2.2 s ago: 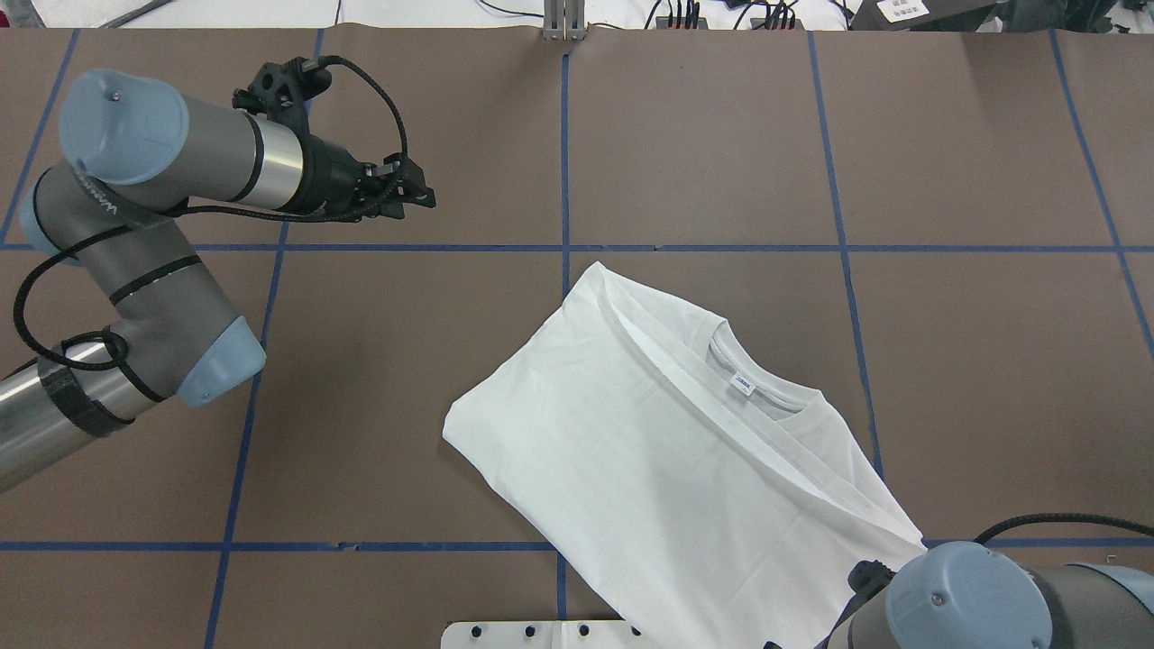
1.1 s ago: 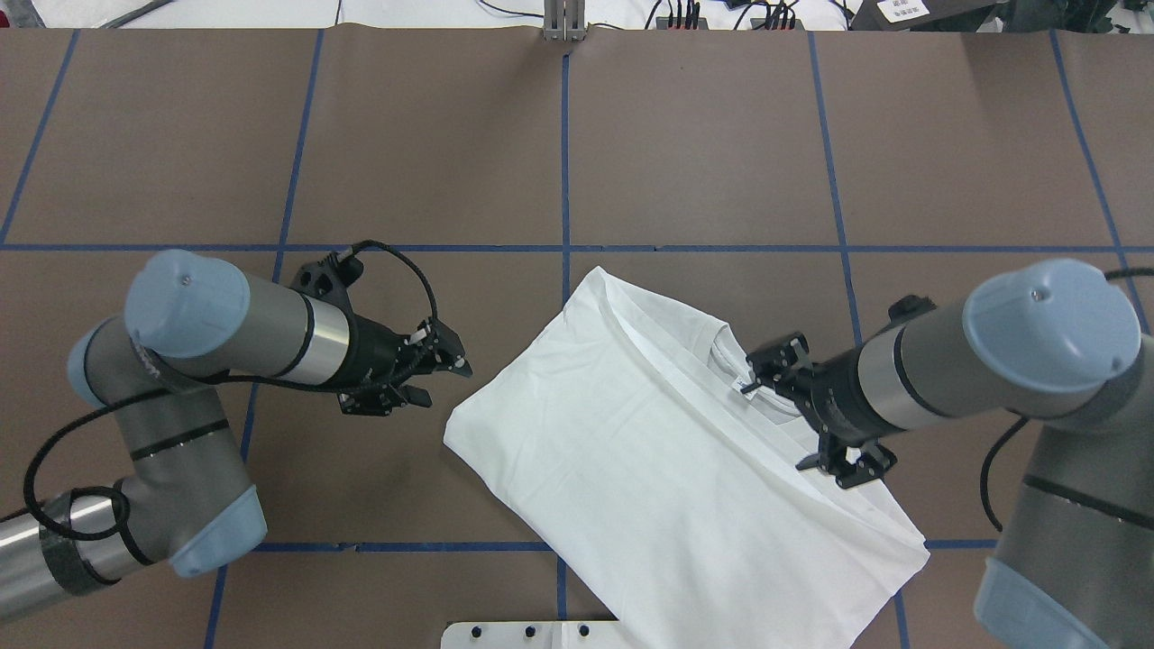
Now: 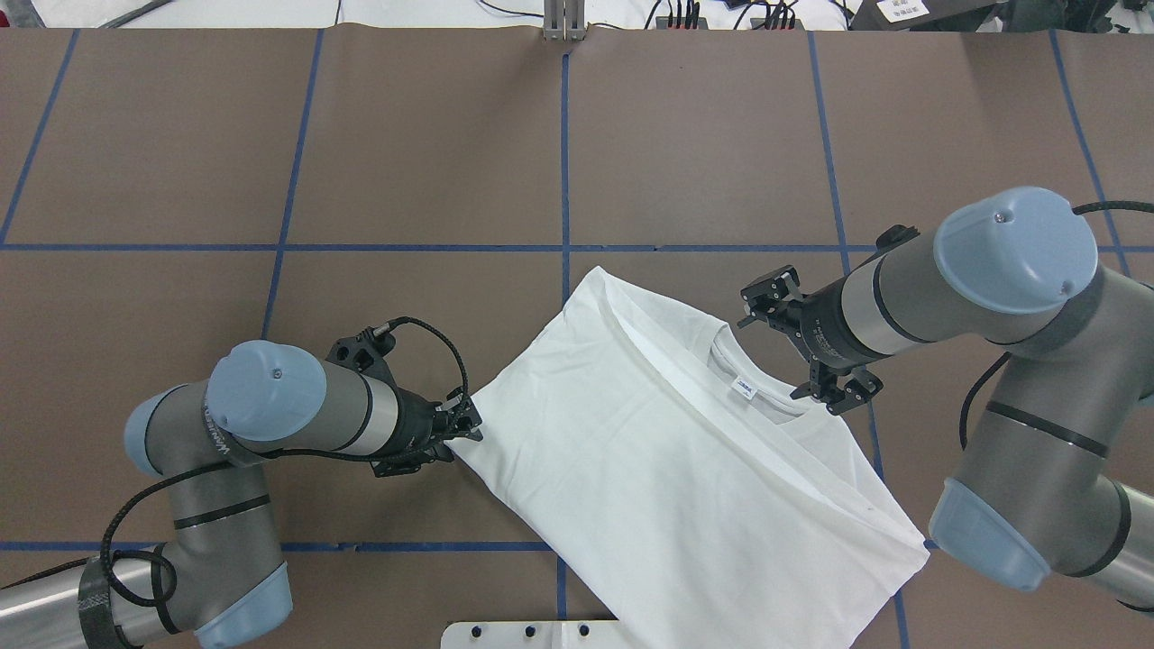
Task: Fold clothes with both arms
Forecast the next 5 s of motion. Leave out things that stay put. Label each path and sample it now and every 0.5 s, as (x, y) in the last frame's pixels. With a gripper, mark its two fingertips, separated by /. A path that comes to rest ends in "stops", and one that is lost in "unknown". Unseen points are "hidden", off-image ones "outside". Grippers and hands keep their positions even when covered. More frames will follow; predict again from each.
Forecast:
white T-shirt: (680, 472) (675, 464) (640, 425) (616, 383) (592, 341) (584, 326) stops
robot's left gripper: (449, 454)/(482, 431) (461, 420)/(463, 418) (455, 283)/(456, 282) (485, 161)/(487, 159) (465, 132)/(481, 122) (418, 110)/(443, 94) (372, 115)/(397, 99) (364, 114)/(389, 97) (352, 111)/(377, 94) (338, 98)/(363, 80) (337, 98)/(362, 79)
robot's right gripper: (745, 326)/(794, 390) (747, 327)/(796, 391) (748, 327)/(796, 391) (744, 330)/(793, 393) (723, 343)/(773, 405) (661, 407)/(719, 458) (654, 462)/(725, 487) (665, 465)/(735, 479) (695, 454)/(765, 465) (726, 465)/(799, 478) (683, 447)/(745, 490)

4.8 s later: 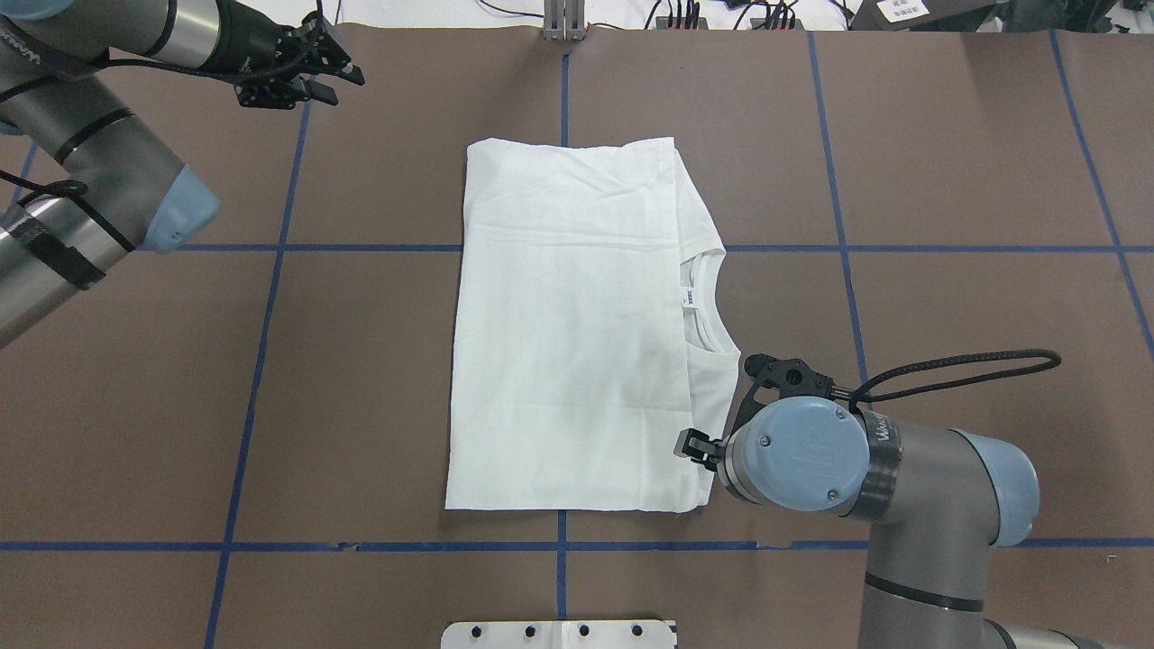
robot's left gripper: (338, 98)/(362, 79) (337, 98)/(361, 79) (337, 97)/(361, 78) (337, 95)/(362, 77) (337, 95)/(362, 76) (341, 172)/(365, 153) (421, 327)/(446, 305) (419, 449)/(449, 424) (411, 496)/(445, 469) (429, 515)/(463, 489) (443, 518)/(473, 495)
robot's right gripper: (702, 456)/(772, 484) (668, 439)/(718, 495) (668, 455)/(707, 515) (678, 464)/(709, 512) (689, 486)/(691, 489) stops

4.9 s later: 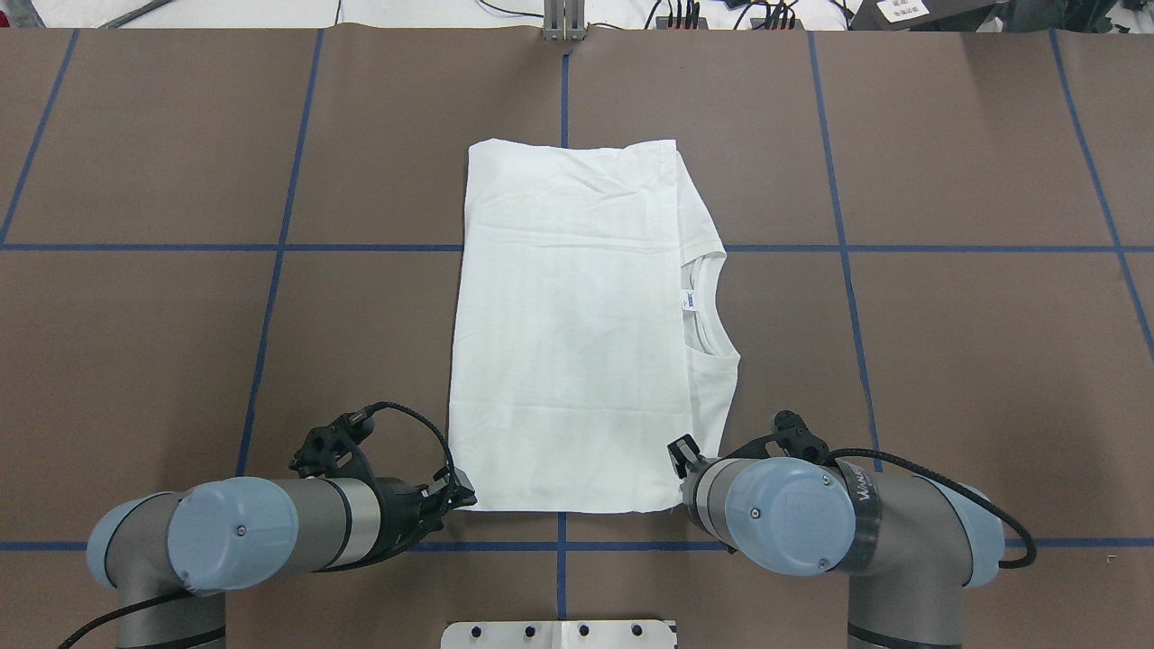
white T-shirt: (584, 326) (584, 326) (589, 338) (596, 362) (597, 346) (597, 308) (597, 293) (592, 279) stops
robot's left gripper: (441, 519)/(473, 495) (453, 510)/(464, 501) (465, 503)/(466, 502) (472, 542)/(473, 541) (484, 432)/(485, 431) (480, 277)/(482, 276) (473, 211)/(475, 210) (479, 183)/(481, 182) (457, 170)/(478, 159) (404, 141)/(450, 122) (254, 126)/(303, 128)
robot's right gripper: (690, 486)/(692, 490) (692, 486)/(694, 490) (695, 491)/(697, 495) (716, 526)/(718, 530) (716, 422)/(718, 426) (720, 295)/(722, 299) (703, 230)/(705, 234) (684, 192)/(685, 195) (675, 165)/(698, 193) (738, 123)/(785, 165) (889, 123)/(949, 150)

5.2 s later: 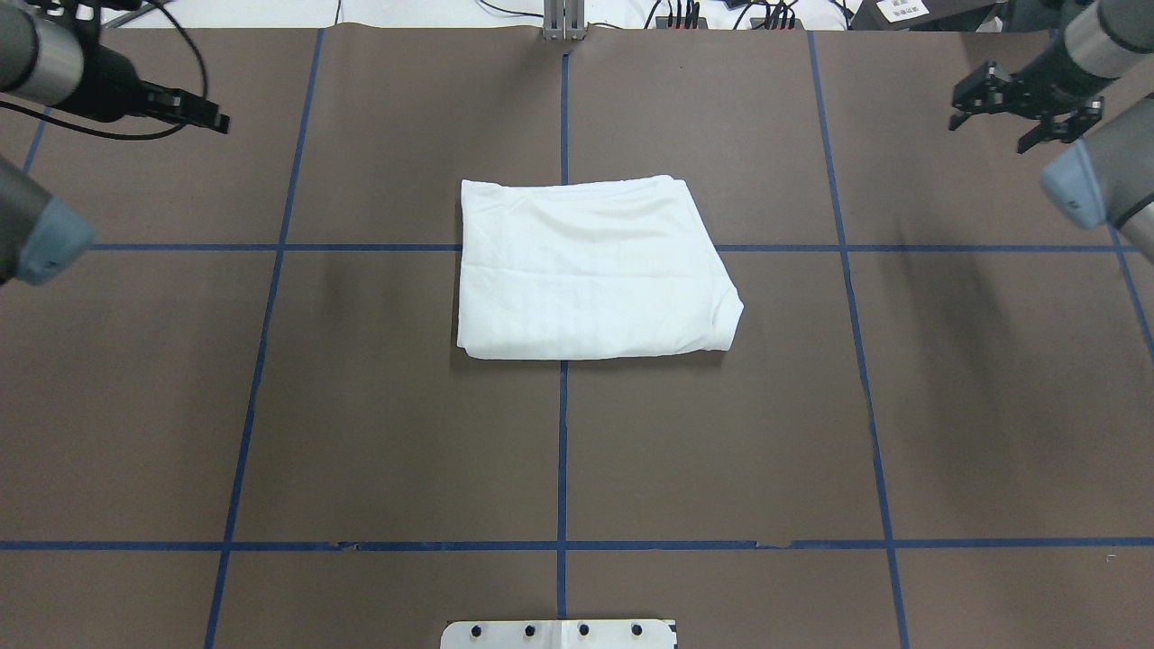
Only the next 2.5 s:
robot's left gripper: (181, 118)/(229, 127) outside/(0, 129) outside outside outside outside
robot's right gripper: (951, 127)/(1014, 148) (1142, 156)/outside outside outside stops

